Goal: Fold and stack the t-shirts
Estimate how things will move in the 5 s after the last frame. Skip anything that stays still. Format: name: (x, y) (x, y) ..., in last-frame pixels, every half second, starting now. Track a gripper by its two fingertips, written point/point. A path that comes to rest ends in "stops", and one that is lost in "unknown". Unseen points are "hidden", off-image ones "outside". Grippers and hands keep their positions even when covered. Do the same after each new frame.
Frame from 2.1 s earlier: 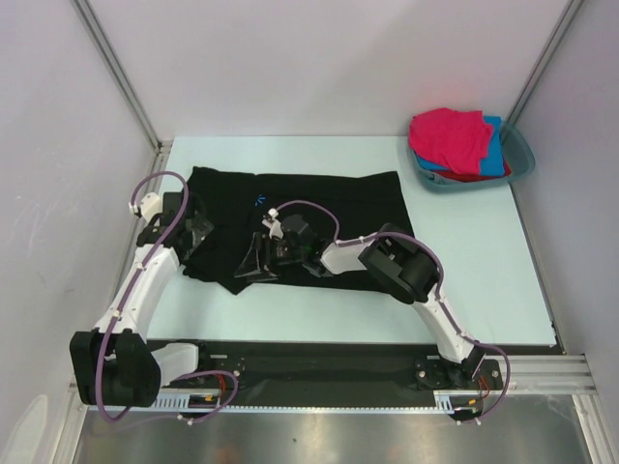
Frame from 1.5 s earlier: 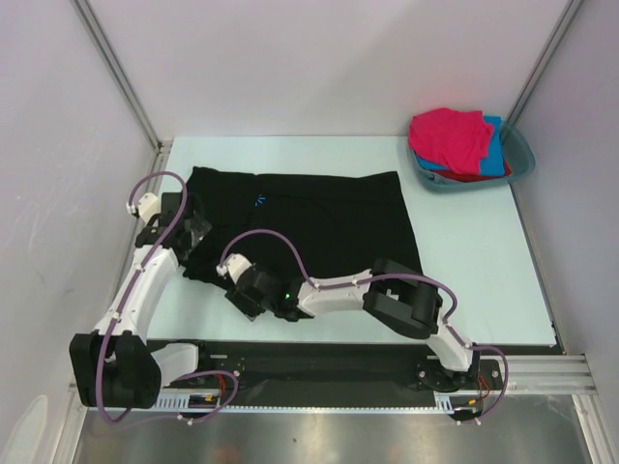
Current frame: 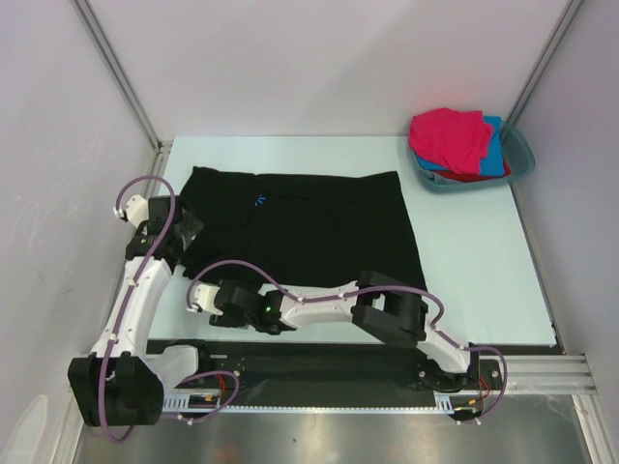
robot's left gripper: (167, 254)/(189, 227) (167, 255)/(189, 228) (167, 255)/(189, 228) (168, 254)/(190, 227) (167, 254)/(189, 227) (162, 259)/(182, 231) (158, 261)/(177, 232) (161, 259)/(180, 230) (193, 254)/(215, 233) (215, 238)/(228, 218) (207, 250)/(213, 226)
robot's right gripper: (233, 313)/(238, 293) (237, 293)/(240, 284) (246, 288)/(246, 288) (243, 290)/(243, 290) (230, 253)/(230, 253) (236, 234)/(236, 234) (255, 217)/(255, 217) (261, 213)/(268, 202) (293, 176)/(304, 166) (316, 171)/(330, 162) (318, 175)/(332, 165)

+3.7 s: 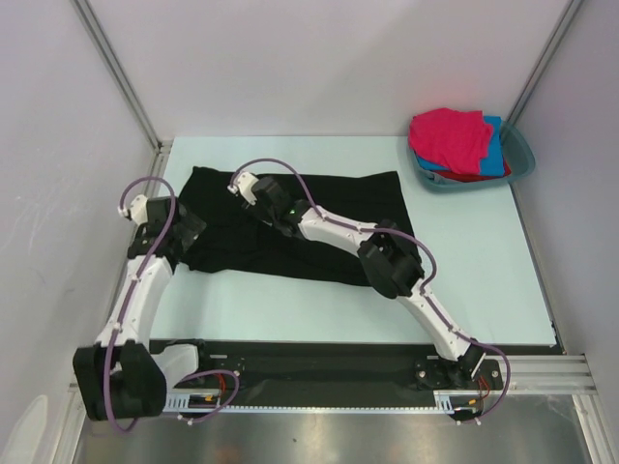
robot's left gripper: (173, 252)/(195, 226) (201, 250)/(222, 230) (216, 251)/(226, 229) (208, 256)/(212, 231) (216, 262)/(219, 238) (213, 248)/(215, 224) (217, 252)/(220, 228) (220, 253)/(222, 233) (224, 246)/(224, 246) (220, 227)/(220, 227) (206, 212)/(206, 212)
robot's right gripper: (267, 209)/(275, 197) (312, 158)/(326, 148) (318, 175)/(332, 165) (318, 175)/(332, 166) (321, 176)/(334, 167) (321, 177)/(334, 168) (321, 177)/(334, 168) (323, 178)/(336, 169) (325, 180)/(338, 171) stops

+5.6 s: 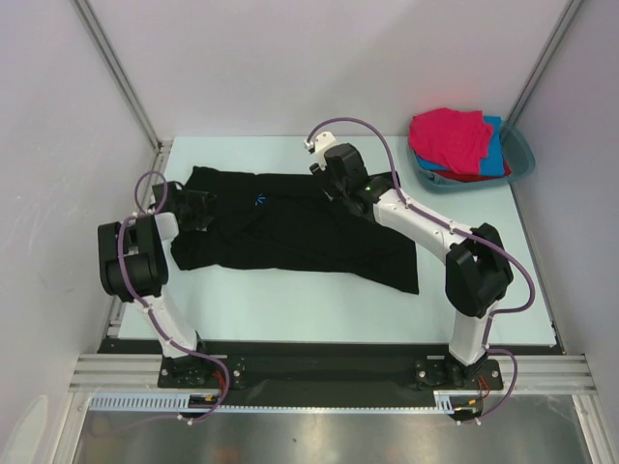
robot's left gripper: (214, 216)/(214, 197) (204, 216)/(204, 196) (199, 208)/(200, 189) (225, 225)/(227, 211) (232, 244)/(234, 230) (234, 238)/(236, 227) (231, 227)/(231, 227) (229, 203)/(229, 203) (231, 191)/(232, 187) (215, 192)/(219, 181) (239, 214)/(244, 205)
robot's right gripper: (330, 182)/(342, 174) (329, 187)/(341, 178) (329, 187)/(341, 179) (329, 187)/(341, 179) (329, 189)/(341, 181) (330, 192)/(342, 184) (331, 194)/(342, 186) (331, 194)/(342, 186) (332, 194)/(343, 186) (347, 194)/(359, 188) (375, 232)/(384, 233)

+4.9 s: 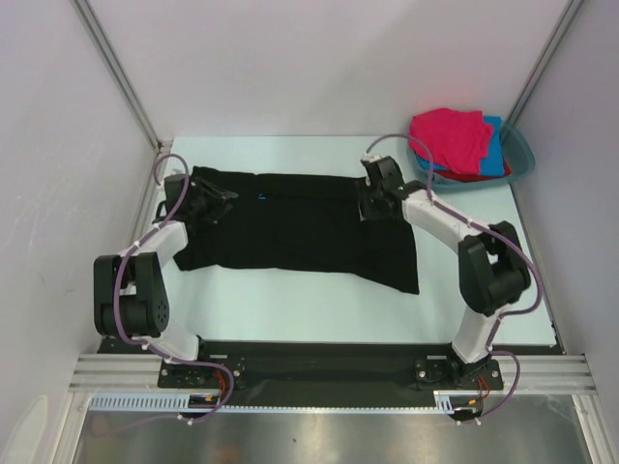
robot's left gripper: (230, 205)/(235, 195) (250, 231)/(257, 223) (252, 238)/(258, 230) (252, 238)/(259, 231) (252, 240)/(258, 233) (252, 240)/(258, 233) (252, 239)/(258, 232) (246, 241)/(252, 235) (226, 244)/(232, 237) (227, 232)/(227, 232) (222, 229)/(222, 229)
robot's right gripper: (363, 214)/(374, 213) (399, 225)/(411, 232) (412, 269)/(423, 279) (414, 284)/(426, 294) (414, 282)/(417, 285) (416, 269)/(416, 269) (413, 238)/(413, 238) (424, 224)/(424, 224) (420, 225)/(428, 231) (428, 204)/(439, 211) (404, 219)/(416, 226)

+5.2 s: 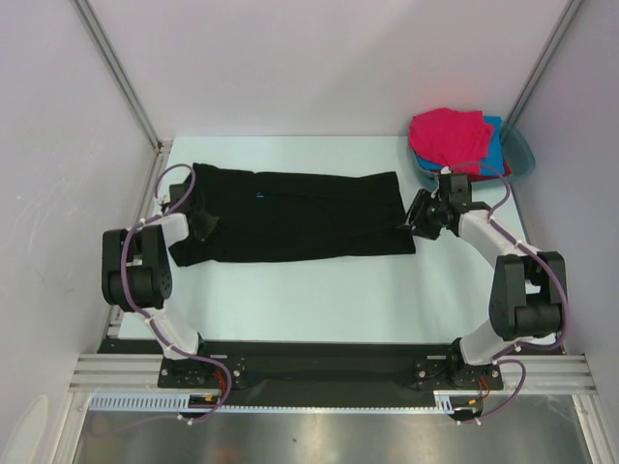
black t-shirt: (291, 216) (291, 214) (291, 214) (289, 214) (289, 214) (289, 214) (289, 214) (286, 217) (286, 234) (292, 244) (294, 235)
robot's left gripper: (214, 228)/(214, 228) (216, 216)/(216, 216) (223, 206)/(224, 206) (195, 204)/(197, 202) (216, 195)/(218, 193) (232, 192)/(233, 190) (237, 178)/(239, 177) (246, 174)/(248, 173) (280, 175)/(283, 173) (330, 189)/(333, 188) (314, 181)/(318, 179)
robot's right gripper: (399, 225)/(411, 231) (372, 207)/(385, 210) (358, 209)/(370, 211) (357, 209)/(369, 211) (353, 208)/(365, 209) (345, 200)/(356, 201) (352, 209)/(363, 211) (346, 232)/(357, 232) (312, 273)/(324, 270) (295, 334)/(307, 326) (334, 279)/(349, 273)

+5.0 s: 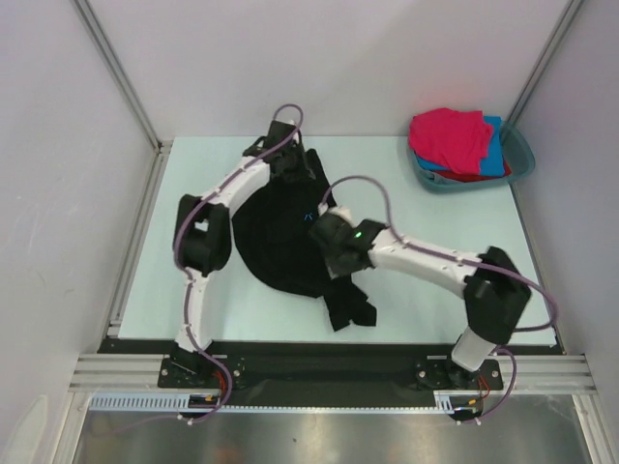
robot's left gripper: (309, 177)/(312, 176) (249, 169)/(253, 167) (253, 207)/(256, 205) (249, 211)/(251, 209) (248, 209)/(250, 207) stops
robot's right gripper: (337, 271)/(353, 266) (326, 230)/(341, 225) (308, 178)/(321, 176) (311, 197)/(320, 198) (301, 204)/(308, 206) (307, 203)/(317, 203) (301, 204)/(309, 204) (292, 210)/(299, 210) (294, 216)/(303, 215) (300, 215)/(300, 215) (301, 211)/(301, 211)

